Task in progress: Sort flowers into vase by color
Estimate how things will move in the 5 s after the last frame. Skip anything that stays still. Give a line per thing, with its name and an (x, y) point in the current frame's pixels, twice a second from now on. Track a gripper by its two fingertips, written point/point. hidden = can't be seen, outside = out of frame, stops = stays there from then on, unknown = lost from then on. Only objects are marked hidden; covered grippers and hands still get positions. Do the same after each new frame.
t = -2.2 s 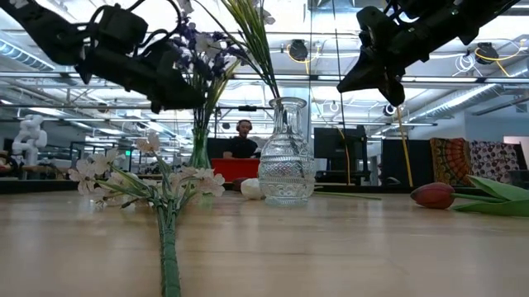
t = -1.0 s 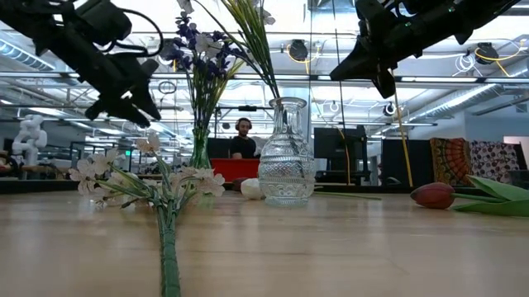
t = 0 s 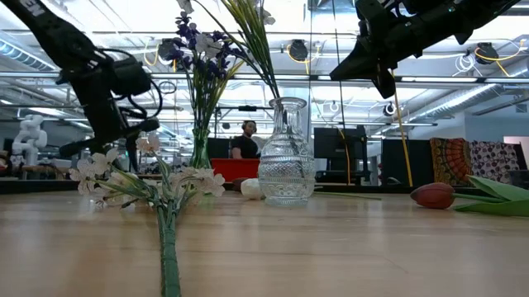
light blue tulip: (131, 185) (131, 185) (132, 183) (136, 135) (128, 71) (118, 4) (94, 2) hidden hidden hidden hidden
robot's left gripper: (125, 173)/(136, 169) (126, 190)/(137, 186) (130, 191)/(133, 191) (142, 143)/(142, 143) (132, 57)/(132, 57) outside outside outside outside outside outside
robot's right gripper: (331, 76)/(331, 76) (331, 76)/(331, 76) (331, 76)/(331, 76) (332, 79)/(332, 79) (333, 80)/(333, 80) (344, 98)/(344, 98) (355, 124)/(355, 124) (356, 113)/(356, 113) (359, 8)/(359, 8) outside outside

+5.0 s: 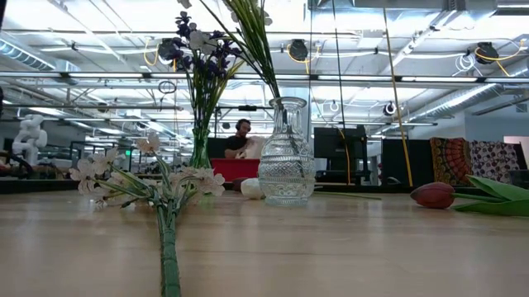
light blue tulip: hidden hidden hidden hidden hidden hidden hidden (289, 78) (290, 83) (291, 91) (293, 98)
robot's left gripper: outside outside outside outside outside outside outside outside outside (153, 4)/outside (150, 9)/outside
robot's right gripper: outside outside outside outside outside outside outside (266, 26)/(268, 30) (314, 27)/(319, 40) (373, 67)/(380, 76) (432, 98)/(441, 102)

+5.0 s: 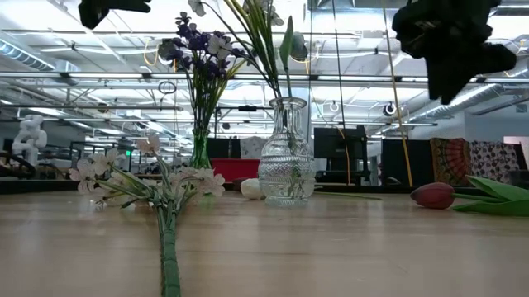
red tulip: (484, 198) (484, 198) (482, 198) (465, 161) (430, 21) hidden hidden hidden hidden hidden hidden
robot's left gripper: (150, 10)/(151, 0) (150, 11)/(151, 2) (150, 11)/(151, 2) (150, 9)/outside outside outside outside outside outside outside outside
robot's right gripper: (436, 99)/(445, 103) (488, 138)/(502, 141) outside (506, 174)/(506, 175) outside outside outside outside outside outside outside

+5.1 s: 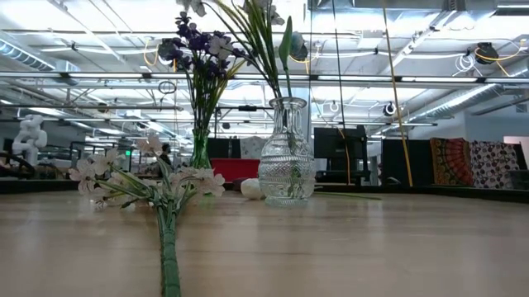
red tulip: hidden (138, 7) (156, 14) (178, 29) (196, 57) (206, 76) (210, 86) stops
robot's left gripper: outside outside (166, 2)/(167, 2) (186, 26)/(186, 26) (203, 50)/(203, 50) (215, 81)/(215, 81) (218, 87)/(219, 86) (212, 103)/(213, 101) (203, 108)/(206, 104) (176, 78)/(178, 71) (152, 105)/(156, 97)
robot's right gripper: outside outside (379, 10)/(379, 10) (351, 68)/(351, 68) (350, 90)/(350, 90) (350, 90)/(350, 90) (350, 91)/(350, 91) (345, 93)/(345, 93) (343, 95)/(343, 95) (354, 105)/(354, 105) (387, 141)/(387, 141)

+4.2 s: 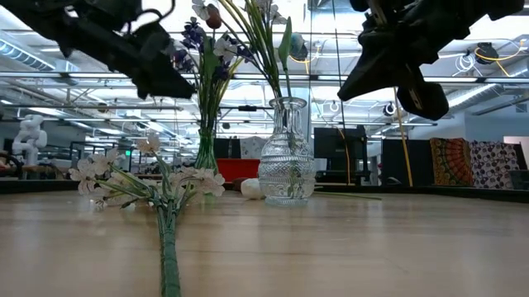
light blue tulip: (293, 99) (293, 99) (293, 99) (293, 99) (291, 99) (289, 99) (291, 99) (291, 99) (291, 99) (307, 89) (303, 93)
white tulip: (293, 190) (293, 190) (293, 190) (293, 190) (293, 190) (293, 190) (295, 190) (295, 190) (286, 188) (318, 135) (372, 119)
robot's left gripper: (192, 97)/(194, 92) (164, 87)/(166, 79) (151, 108)/(156, 100) (150, 110)/(156, 101) (149, 110)/(156, 102) (149, 111)/(156, 103) (149, 112)/(156, 103) (146, 115)/(153, 107) (146, 115)/(153, 107) (145, 116)/(152, 107) (139, 120)/(145, 112)
robot's right gripper: (341, 97)/(341, 97) (379, 123)/(379, 123) (382, 147)/(382, 147) (360, 152)/(362, 154) (338, 172)/(342, 174) (306, 180)/(305, 178) (296, 190)/(293, 188) (288, 189)/(284, 186) (295, 189)/(295, 188) (336, 137)/(336, 137) (418, 145)/(418, 145)

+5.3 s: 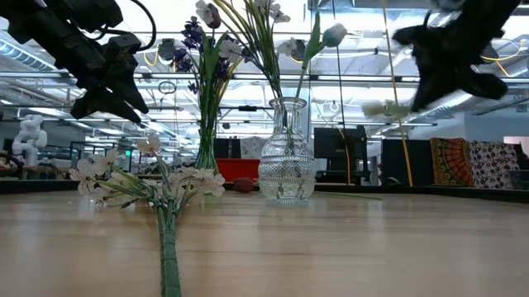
white tulip: (401, 111) hidden (296, 12) (292, 26) (287, 48) (287, 66) (288, 70) stops
robot's left gripper: (139, 120)/(145, 111) (139, 120)/(146, 111) (139, 120)/(146, 111) (139, 119)/(145, 111) (139, 119)/(145, 111) (139, 119)/(144, 110) (133, 117)/(140, 106) (121, 120)/(134, 108) (119, 97)/(143, 85) (149, 131)/(180, 120) (137, 213)/(171, 207)
robot's right gripper: (415, 112)/(415, 112) outside outside (290, 2)/(290, 2) (287, 43)/(288, 43) (295, 28)/(300, 39) (391, 81)/(392, 83) (441, 107)/(441, 108) (453, 110)/(453, 110) stops

